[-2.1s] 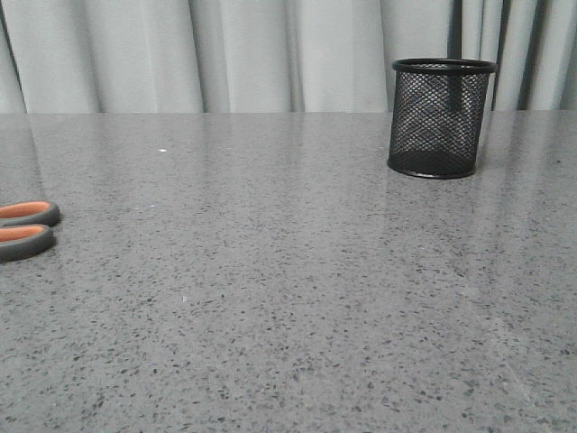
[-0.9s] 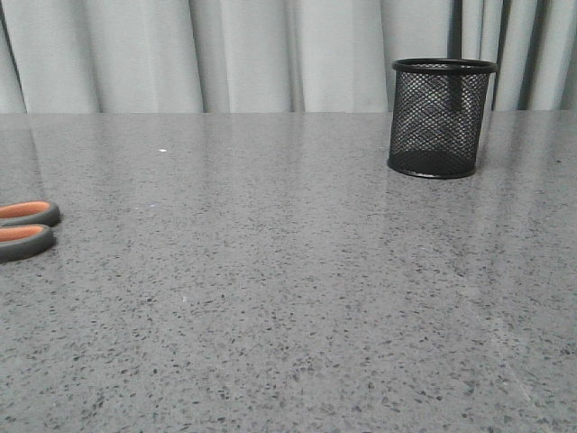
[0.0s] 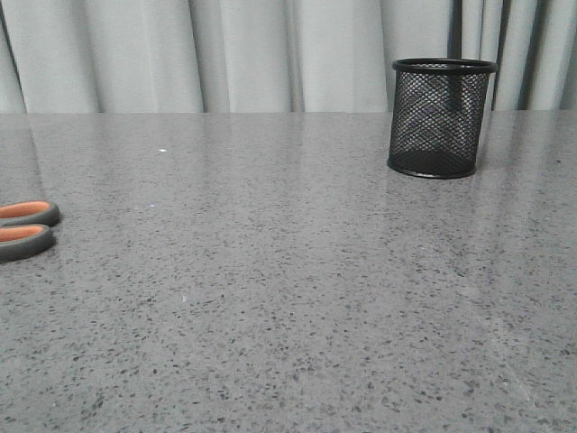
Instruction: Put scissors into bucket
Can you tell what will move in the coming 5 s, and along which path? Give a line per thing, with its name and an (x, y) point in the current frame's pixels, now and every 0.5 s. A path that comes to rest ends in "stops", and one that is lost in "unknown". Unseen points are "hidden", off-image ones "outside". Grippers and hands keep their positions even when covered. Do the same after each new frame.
grey and orange scissors: (23, 231) (23, 231) (23, 231) (23, 231) (23, 231) (23, 231) (23, 231) (23, 231) (23, 231) (36, 157) (49, 83)

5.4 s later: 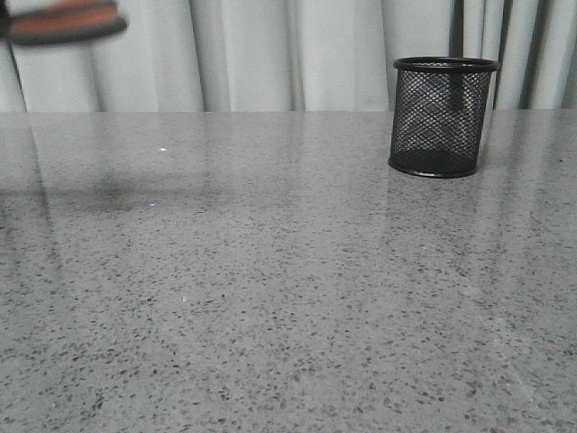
grey and orange scissors: (59, 23) hidden hidden hidden hidden hidden (489, 23) (487, 32) (487, 43) (483, 60) (483, 60)

